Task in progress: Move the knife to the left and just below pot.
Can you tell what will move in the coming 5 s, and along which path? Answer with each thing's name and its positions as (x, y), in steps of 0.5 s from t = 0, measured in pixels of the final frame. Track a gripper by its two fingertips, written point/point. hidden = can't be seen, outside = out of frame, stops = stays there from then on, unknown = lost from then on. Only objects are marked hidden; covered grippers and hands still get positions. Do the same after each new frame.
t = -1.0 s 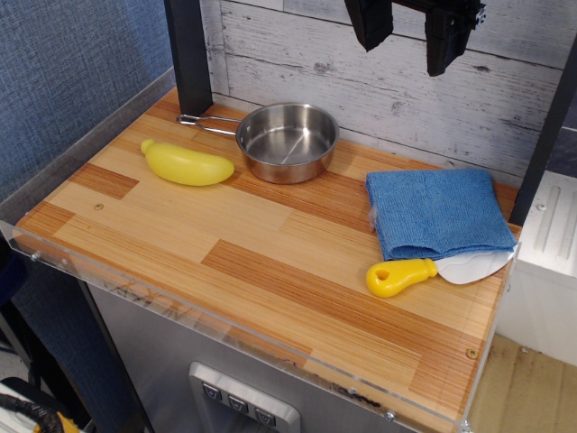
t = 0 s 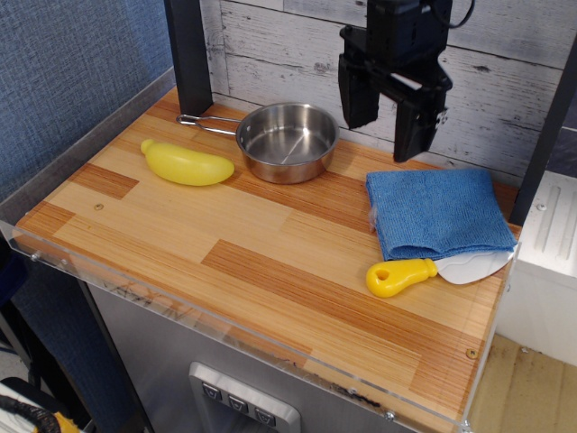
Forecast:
toy knife with yellow handle: (438, 270) (438, 270) (438, 270) (438, 270) (438, 270) (440, 273) (439, 274) (428, 219) (366, 139) (293, 170) (220, 200)
black robot gripper: (355, 127)/(401, 161) (347, 200)/(377, 246) (344, 259)/(371, 314) (358, 251)/(394, 303) (360, 265)/(395, 313) (371, 278)/(396, 312) (371, 282)/(393, 314) (354, 235)/(380, 264) (296, 159)/(325, 187) (228, 192)/(255, 217) (162, 223)/(189, 244)

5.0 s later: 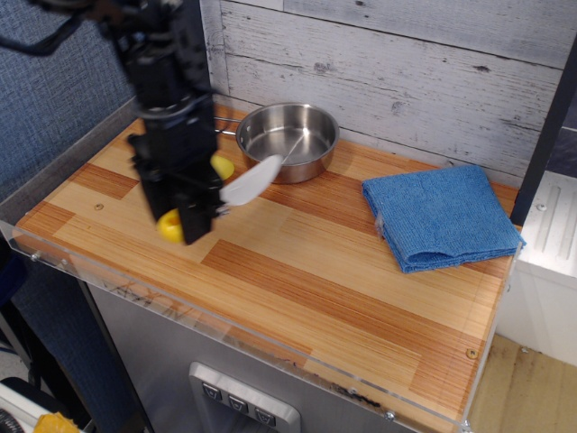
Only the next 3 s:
toy knife with yellow handle: (220, 200) (188, 215) (180, 219) stops
black robot gripper: (162, 223)/(189, 244) (134, 243)/(160, 259) (127, 249)/(153, 263) (125, 247)/(166, 268) (120, 243)/(168, 265) (113, 186)/(165, 210) (125, 158)/(177, 180)

